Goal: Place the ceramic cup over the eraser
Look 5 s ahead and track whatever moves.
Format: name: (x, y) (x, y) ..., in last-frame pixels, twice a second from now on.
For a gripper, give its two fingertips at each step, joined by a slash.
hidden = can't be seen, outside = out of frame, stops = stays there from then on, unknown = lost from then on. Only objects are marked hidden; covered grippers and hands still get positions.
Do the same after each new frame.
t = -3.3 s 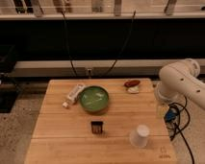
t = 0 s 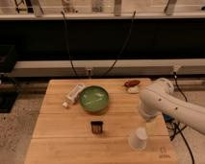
white ceramic cup: (138, 139) (135, 136) (135, 136) (135, 136) (135, 136) (135, 136) (135, 136) (134, 133) (132, 126) (127, 118) (117, 116)
robot's right gripper: (146, 132)/(135, 110) (145, 131)/(133, 109) (145, 133)/(133, 110) (143, 140)/(130, 117) (142, 143)/(128, 120) (143, 143)/(130, 121) (140, 137)/(134, 127) (137, 131)/(136, 130) (134, 122)/(133, 121) (130, 113)/(129, 112) (118, 112)/(117, 111)

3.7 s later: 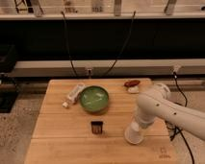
white ceramic cup: (134, 132) (131, 121) (124, 116) (112, 116) (106, 116) (102, 116) (99, 117) (98, 120) (98, 123) (98, 126) (98, 127)
robot's right gripper: (137, 129)/(136, 127) (133, 118)/(132, 116) (126, 112)/(125, 111) (115, 112)/(114, 110) (108, 112)/(107, 110) (104, 112)/(103, 111) (100, 113)/(99, 112) (99, 115)/(98, 114) (99, 119)/(98, 118) (99, 123)/(96, 121) (103, 129)/(90, 117)

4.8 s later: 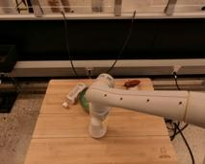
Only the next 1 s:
robot's right gripper: (101, 127)/(93, 119) (106, 131)/(88, 115) (107, 131)/(91, 115)

